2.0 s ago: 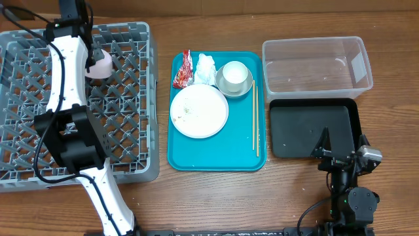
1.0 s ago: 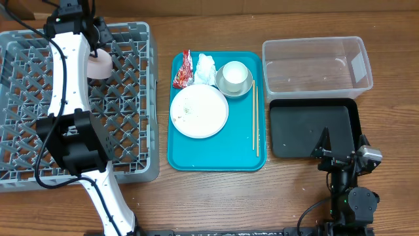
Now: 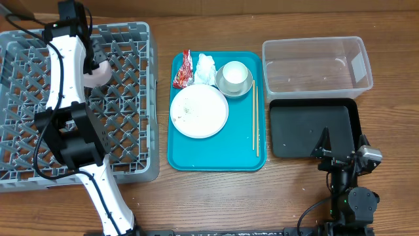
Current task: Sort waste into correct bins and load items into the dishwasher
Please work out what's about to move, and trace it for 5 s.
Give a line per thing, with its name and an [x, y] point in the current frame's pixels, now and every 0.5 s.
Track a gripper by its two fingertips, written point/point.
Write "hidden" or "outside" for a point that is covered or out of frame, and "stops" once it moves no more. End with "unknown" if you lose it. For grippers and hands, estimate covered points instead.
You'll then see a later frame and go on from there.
robot's left gripper: [88, 70]/[88, 70] [68, 76]/[70, 75] [128, 60]/[150, 46] [202, 81]/[236, 86] [164, 87]/[201, 87] [147, 87]/[184, 81] [153, 87]/[189, 79] [154, 86]/[190, 79] [154, 83]/[190, 76] [110, 86]/[143, 70] [107, 86]/[140, 70]
robot's right gripper: [326, 128]/[361, 135] [326, 128]/[361, 135] [326, 128]/[361, 135] [326, 128]/[361, 135] [326, 128]/[361, 135] [300, 135]/[332, 127] [297, 172]/[307, 139] [370, 150]/[368, 124] [329, 71]/[353, 60] [246, 55]/[280, 50] [218, 48]/[253, 39]

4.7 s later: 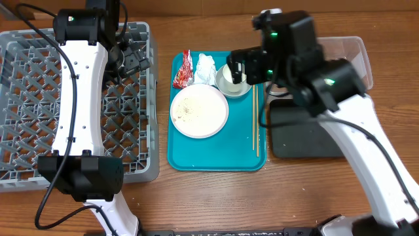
robot's right gripper: [229, 60]/[265, 53] [212, 44]/[246, 35] [202, 48]/[226, 42] [212, 58]/[230, 58] [213, 70]/[228, 70] [214, 70]/[230, 70] [215, 72]/[229, 71] [219, 74]/[231, 74] [219, 78]/[229, 78] [226, 76]/[226, 76] [232, 51]/[232, 51]

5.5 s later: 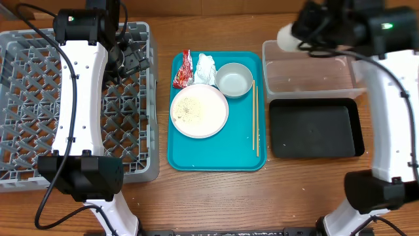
white cup: [292, 38] [307, 53] [331, 67] [361, 80] [374, 92] [379, 98] [371, 97] [363, 96] [359, 100] [355, 104] [350, 103]
robot's right gripper: [296, 30]/[296, 30] [312, 48]/[312, 48] [331, 53]/[331, 53] [374, 68]/[374, 68] [374, 76]/[374, 76] [384, 88]/[384, 89] [363, 82]/[363, 83] [356, 81]/[356, 81] [349, 90]/[349, 90] [349, 91]/[349, 91] [343, 90]/[343, 90]

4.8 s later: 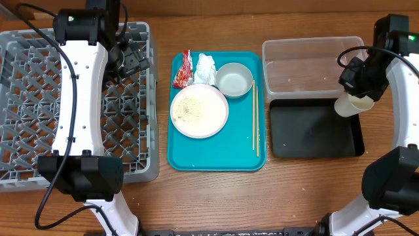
white cup: [354, 104] [345, 102] [334, 99] [312, 93] [299, 84] [305, 75] [285, 66] [257, 66] [246, 91] [247, 121] [227, 142]
robot's right gripper: [346, 90]/[346, 90] [339, 88]/[339, 88] [326, 85]/[326, 85] [304, 80]/[304, 80] [299, 74]/[299, 74] [305, 65]/[305, 65] [315, 51]/[315, 51] [256, 54]/[256, 54] [244, 96]/[244, 96] [236, 118]/[236, 118] [216, 139]/[216, 139]

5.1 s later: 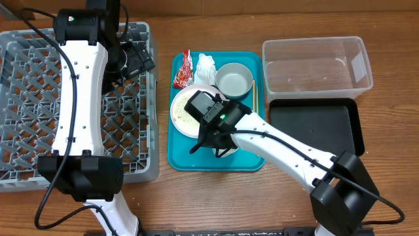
white cup: [225, 144] [219, 144] [219, 144] [219, 144] [219, 144] [219, 144] [219, 144] [219, 144] [219, 120] [179, 81] [149, 68]
robot's left gripper: [116, 89]/[148, 71] [116, 90]/[149, 72] [120, 88]/[152, 72] [177, 111]/[199, 109] [220, 129]/[240, 136] [227, 135]/[244, 140] [224, 144]/[238, 147] [229, 148]/[229, 148] [236, 129]/[236, 129] [183, 70]/[183, 70] [142, 56]/[142, 56]
robot's right gripper: [214, 140]/[215, 140] [204, 140]/[218, 142] [220, 104]/[245, 111] [292, 52]/[322, 73] [311, 49]/[340, 72] stops

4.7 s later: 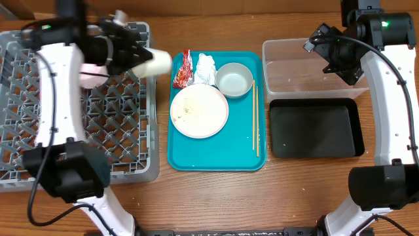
white cup: [152, 63] [147, 71] [137, 87] [134, 88] [130, 88] [127, 88] [123, 90] [114, 97] [117, 102] stops
robot's left gripper: [153, 56]/[153, 56] [141, 66]/[141, 66] [130, 81]/[130, 81] [126, 84]/[126, 84] [122, 90]/[122, 89] [118, 95]/[121, 89] [115, 101]/[118, 94] [99, 108]/[109, 94] [114, 93]/[114, 92] [133, 84]/[133, 84] [116, 83]/[117, 83]

